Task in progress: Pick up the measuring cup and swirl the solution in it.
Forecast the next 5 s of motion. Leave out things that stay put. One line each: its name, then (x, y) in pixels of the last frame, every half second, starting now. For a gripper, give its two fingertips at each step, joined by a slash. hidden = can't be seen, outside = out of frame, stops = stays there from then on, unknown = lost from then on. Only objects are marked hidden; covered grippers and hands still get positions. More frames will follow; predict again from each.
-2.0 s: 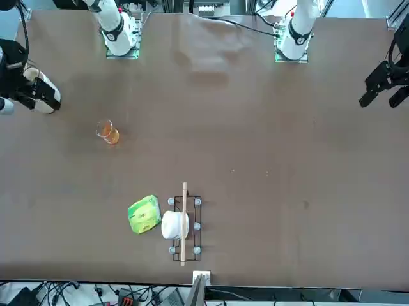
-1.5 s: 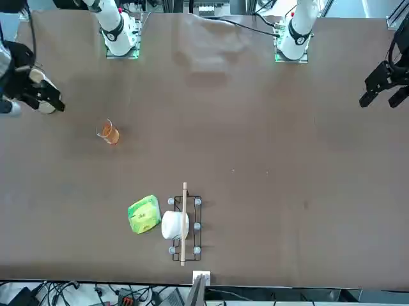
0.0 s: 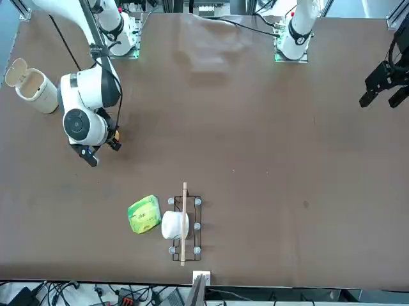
left gripper: (98, 145)/(118, 149) (98, 143)/(116, 147) (98, 140)/(114, 146) (98, 137)/(112, 145) (99, 136)/(112, 145) (99, 135)/(112, 145) (100, 134)/(113, 144) (101, 133)/(113, 144) (102, 132)/(113, 143) (103, 131)/(113, 143) (105, 129)/(112, 142)

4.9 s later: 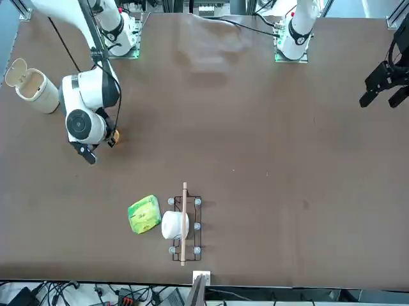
left gripper: (104, 129)/(112, 143) (108, 127)/(110, 139) (109, 124)/(107, 134) (102, 123)/(100, 131) (101, 126)/(100, 134) (103, 123)/(101, 132) (103, 120)/(101, 129) (100, 124)/(99, 132) (105, 126)/(103, 135) (107, 124)/(105, 132) (107, 122)/(105, 130)

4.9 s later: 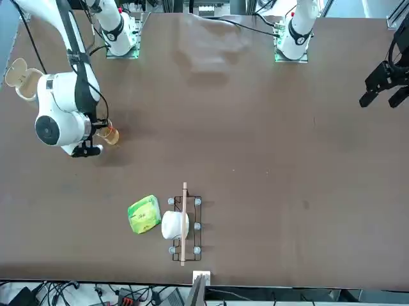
left gripper: (107, 121)/(105, 129) (107, 125)/(105, 133) (107, 128)/(105, 136) (111, 127)/(109, 135) (108, 120)/(106, 129) (106, 123)/(104, 131) (108, 126)/(105, 135) (113, 127)/(110, 136) (111, 126)/(112, 137) (104, 121)/(104, 130) (78, 111)/(85, 119)

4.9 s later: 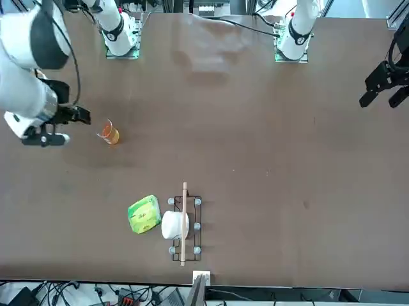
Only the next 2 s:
left gripper: (88, 113)/(89, 123) (49, 106)/(72, 105) (37, 89)/(62, 89) stops

